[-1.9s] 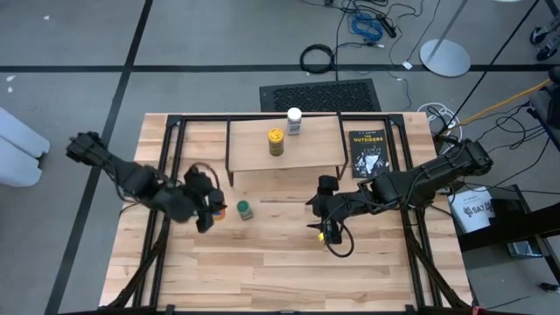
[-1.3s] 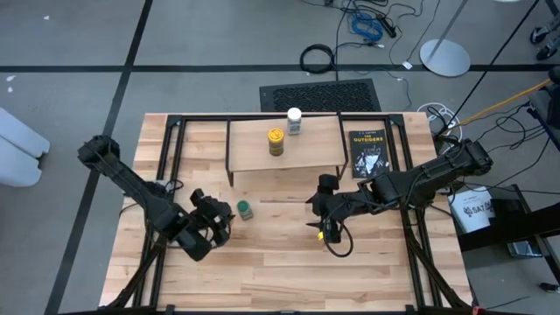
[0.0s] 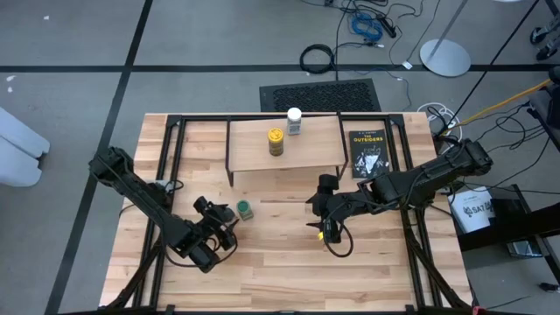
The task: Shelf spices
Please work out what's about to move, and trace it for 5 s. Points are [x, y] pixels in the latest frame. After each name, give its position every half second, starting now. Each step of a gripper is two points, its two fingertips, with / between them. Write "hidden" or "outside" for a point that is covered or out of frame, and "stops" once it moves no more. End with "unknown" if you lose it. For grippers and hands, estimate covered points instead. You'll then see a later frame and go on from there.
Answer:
white-lidded spice jar: [294, 121] [294, 121] [294, 121] [294, 121] [294, 121] [294, 121] [294, 121] [294, 121] [294, 121] [300, 121] [320, 139]
robot's left gripper: [229, 206]/[239, 220] [226, 194]/[237, 210] [227, 175]/[237, 193] [225, 142]/[238, 160] [226, 139]/[238, 157] [231, 145]/[241, 164] stops
robot's right gripper: [307, 223]/[307, 203] [297, 205]/[299, 185] [288, 159]/[291, 141] [297, 114]/[300, 95] [291, 107]/[294, 87] [290, 119]/[290, 102] [289, 127]/[289, 110] [292, 127]/[291, 110] [293, 125]/[293, 116] [297, 125]/[296, 116] [320, 141]/[320, 130]

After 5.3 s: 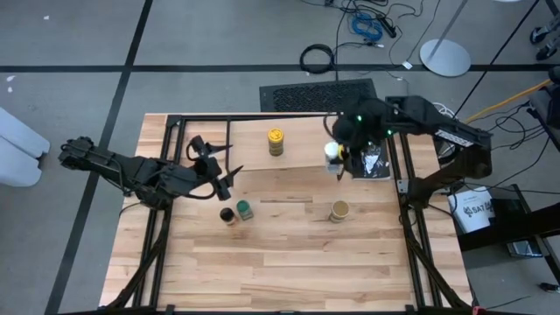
white-lidded spice jar: [333, 157] [354, 185] [360, 209] [356, 219] [353, 221] stops
robot's left gripper: [233, 145]/[243, 165] [235, 146]/[245, 166] [237, 147]/[246, 168] [238, 145]/[247, 166] [241, 149]/[249, 171] [241, 149]/[249, 171] [242, 150]/[250, 172] [242, 138]/[251, 158] [254, 127]/[261, 145] [265, 124]/[272, 146] [271, 122]/[277, 143]
robot's right gripper: [331, 162]/[332, 151] [355, 190]/[357, 178] [358, 217]/[362, 207] [355, 222]/[359, 212] [351, 223]/[356, 213] [349, 226]/[354, 215] [349, 226]/[356, 213] [349, 225]/[357, 210] [351, 220]/[358, 205] [346, 207]/[353, 190] [345, 208]/[351, 191]

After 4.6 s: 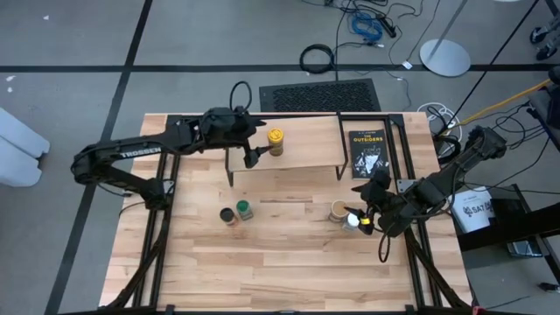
yellow-lidded spice jar: [276, 142] [276, 142] [276, 142] [276, 143] [277, 146] [281, 159] [289, 183] [300, 197] [310, 207] [314, 211] [318, 213]
robot's left gripper: [266, 124]/[273, 146] [272, 123]/[277, 144] [277, 126]/[281, 147] [278, 129]/[281, 143] [279, 130]/[281, 144] [288, 146]/[288, 161] [292, 171]/[291, 187] [308, 187]/[307, 204] [318, 197]/[317, 212] [320, 201]/[319, 216] [323, 205]/[322, 219]
robot's right gripper: [346, 207]/[352, 190] [345, 208]/[350, 191] [344, 207]/[350, 189] [344, 207]/[350, 189] [344, 207]/[350, 189] [344, 207]/[350, 189] [343, 202]/[351, 185] [345, 183]/[356, 167] stops

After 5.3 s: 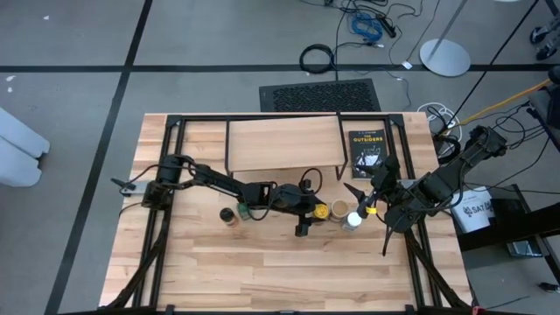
robot's left gripper: [325, 206]/[325, 220] [325, 206]/[325, 220] [325, 202]/[325, 221] [325, 201]/[325, 220] [322, 194]/[322, 214] [303, 193]/[302, 214] [272, 191]/[275, 213] [243, 182]/[249, 201] [226, 180]/[232, 196] [228, 168]/[234, 184] [228, 168]/[235, 184]
robot's right gripper: [345, 183]/[356, 166] [345, 183]/[356, 167] [345, 184]/[356, 167] [344, 186]/[354, 169] [343, 187]/[354, 170] [342, 192]/[351, 175] [336, 212]/[338, 198] [329, 216]/[331, 204] [317, 204]/[319, 192] [298, 188]/[299, 174] [278, 199]/[278, 182]

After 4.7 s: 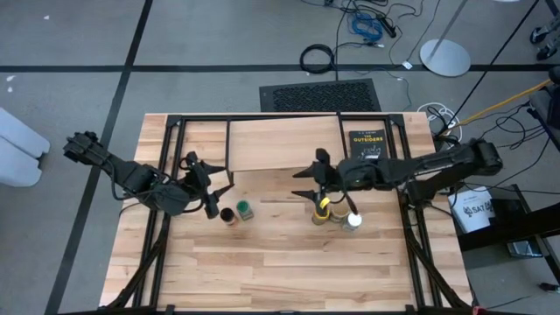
robot's left gripper: [228, 168]/[235, 184] [225, 163]/[232, 180] [209, 161]/[217, 177] [210, 162]/[218, 177] [211, 162]/[218, 178] [212, 162]/[219, 178] [212, 162]/[219, 178] [213, 164]/[220, 180] stops
robot's right gripper: [292, 191]/[293, 177] [265, 196]/[264, 178] [253, 207]/[252, 190] [247, 213]/[246, 196] [247, 217]/[246, 201] [249, 223]/[247, 205] [243, 219]/[241, 201] [235, 220]/[233, 202] [239, 219]/[237, 201] [242, 214]/[241, 196] [246, 217]/[243, 199]

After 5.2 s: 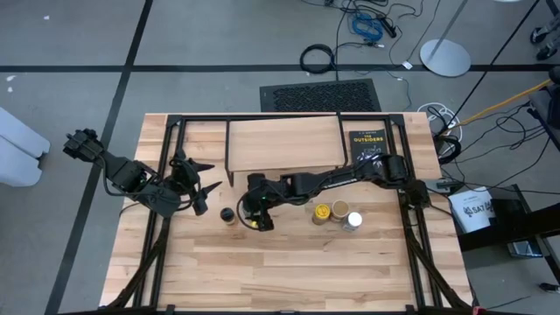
green-lidded spice jar: [246, 210] [247, 210] [247, 210] [249, 208] [262, 195] [287, 171] [311, 147] [320, 139] [328, 144] [332, 146] [334, 145]
robot's left gripper: [215, 166]/[222, 182] [215, 166]/[222, 182] [215, 166]/[222, 182] [216, 166]/[222, 182] [216, 166]/[223, 182] [217, 167]/[224, 183] [218, 167]/[224, 184] [219, 170]/[225, 186] [223, 175]/[229, 191] stops
robot's right gripper: [246, 216]/[243, 200] [247, 217]/[245, 202] [248, 216]/[246, 204] [248, 214]/[247, 203] [256, 208]/[255, 196] [284, 176]/[283, 163] [310, 150]/[310, 137] [318, 145]/[319, 135] [325, 146]/[326, 135] [328, 150]/[329, 139] [331, 147]/[332, 136]

